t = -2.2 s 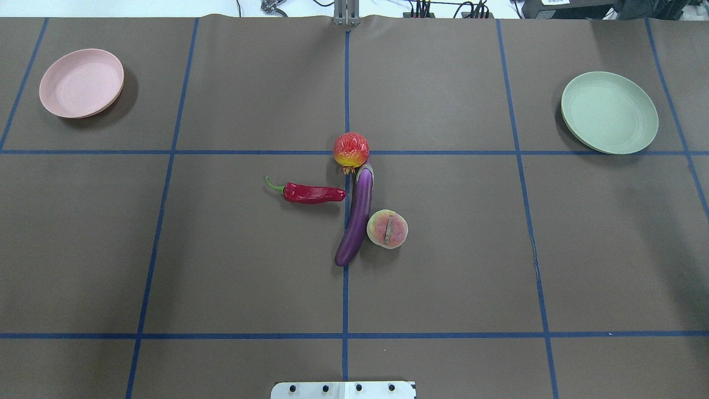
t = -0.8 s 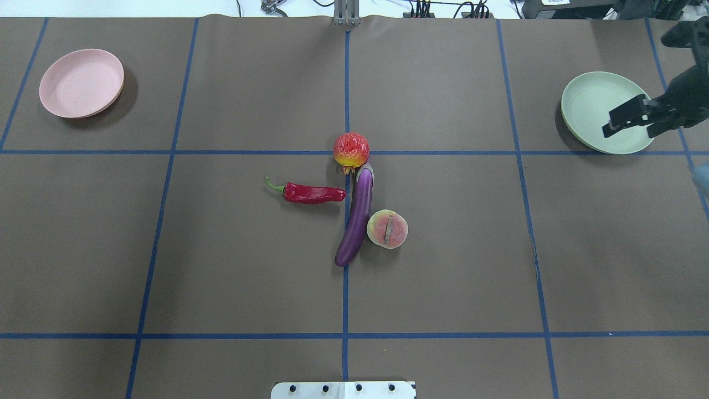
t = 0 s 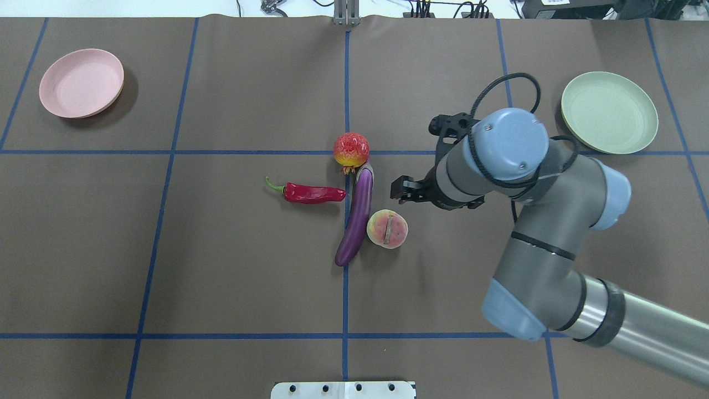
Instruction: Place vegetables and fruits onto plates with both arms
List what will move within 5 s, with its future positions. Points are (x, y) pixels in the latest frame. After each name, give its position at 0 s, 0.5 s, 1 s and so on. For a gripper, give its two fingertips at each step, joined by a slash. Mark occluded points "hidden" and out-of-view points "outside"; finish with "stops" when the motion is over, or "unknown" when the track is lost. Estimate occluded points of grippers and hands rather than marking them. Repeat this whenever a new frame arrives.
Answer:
pink-yellow peach: (388, 229) (388, 229) (388, 229) hidden hidden (439, 163) (528, 108) (591, 98) (619, 120) (624, 124) (625, 123)
robot's right gripper: (404, 198)/(448, 204) (361, 213)/(404, 218) (368, 219)/(409, 222) (370, 228)/(411, 229) (372, 227)/(410, 227) (413, 167)/(452, 165) (509, 108)/(544, 100) (576, 101)/(606, 92) (602, 115)/(635, 106) (582, 95)/(616, 85) (493, 96)/(529, 94)

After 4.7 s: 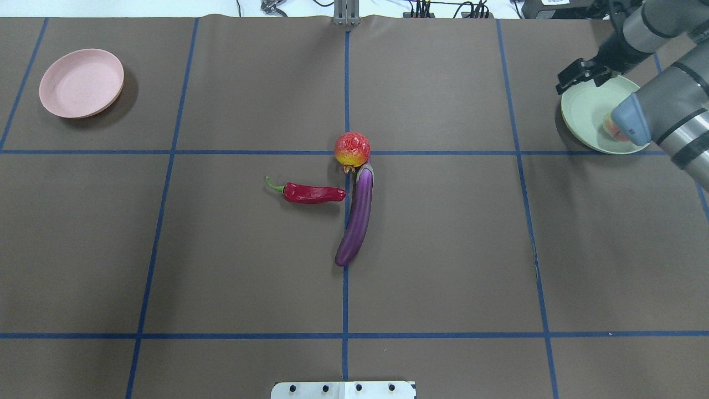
red pomegranate: (351, 151) (351, 151) (351, 151) (351, 151) (351, 151) (351, 151) (364, 134) (377, 117) (420, 97) (524, 73) (577, 80)
robot's right gripper: (558, 92)/(593, 84) (458, 102)/(496, 103) (373, 131)/(413, 135) (338, 148)/(378, 148) (337, 153)/(377, 150) (335, 153)/(373, 149) (332, 153)/(370, 150) (338, 140)/(371, 138) (400, 91)/(433, 86) (507, 66)/(538, 56) (572, 85)/(602, 73)

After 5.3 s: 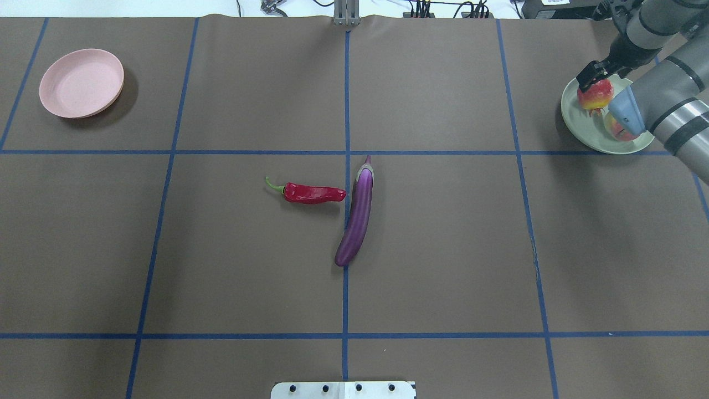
purple eggplant: (358, 215) (358, 215) (358, 215) (358, 215) (358, 215) (358, 215) (358, 215) (358, 215) (341, 180) (324, 146) (248, 100)
robot's left gripper: outside outside outside outside/(23, 124) (126, 146)/(171, 147) (254, 187)/(298, 186) (316, 233)/(359, 236) (338, 232)/(377, 235) (359, 224)/(381, 225) (338, 176)/(356, 176) (224, 95)/(240, 97)
robot's right gripper: (583, 88)/(618, 75) (621, 60)/(658, 52) (706, 75)/outside outside outside stops

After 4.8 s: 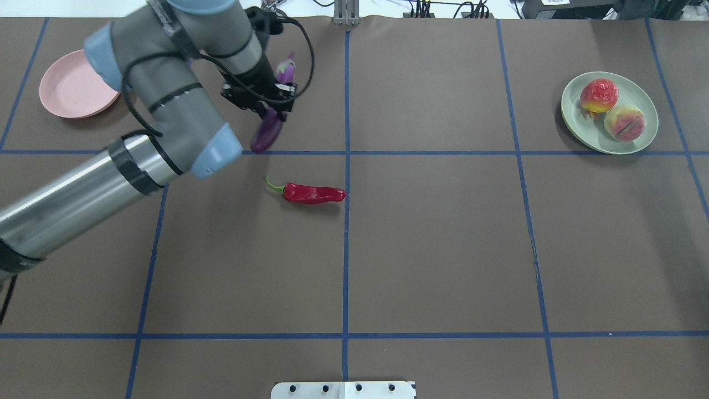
purple eggplant: (276, 105) (192, 89) (108, 72) (86, 79) stops
red chili pepper: (310, 193) (310, 193) (310, 193) (310, 193) (310, 193) (310, 193) (310, 193) (310, 193) (310, 195) (306, 190) (294, 170)
robot's left gripper: (269, 119)/(286, 120) (142, 65)/(156, 70) (74, 66)/(87, 72) (58, 70)/(86, 82) (103, 67)/(138, 70) (199, 117)/(237, 109) (271, 164)/(307, 143) (288, 197)/(321, 173) (292, 216)/(323, 192) (301, 213)/(322, 197) (307, 196)/(317, 189)

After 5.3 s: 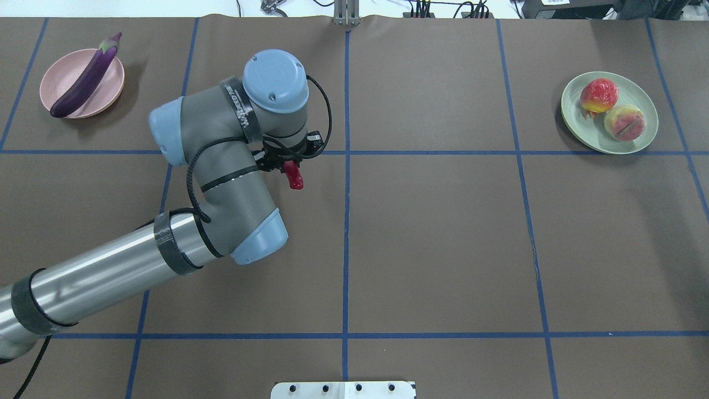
red chili pepper: (286, 157) (209, 112) (116, 69) (93, 75) (70, 81) (61, 83) stops
robot's left gripper: (283, 171)/(296, 166) (204, 124)/(218, 127) (106, 73)/(118, 80) (59, 64)/(70, 70) (49, 74)/(61, 79) (47, 61)/(84, 72) (2, 72)/(41, 80) outside outside outside outside

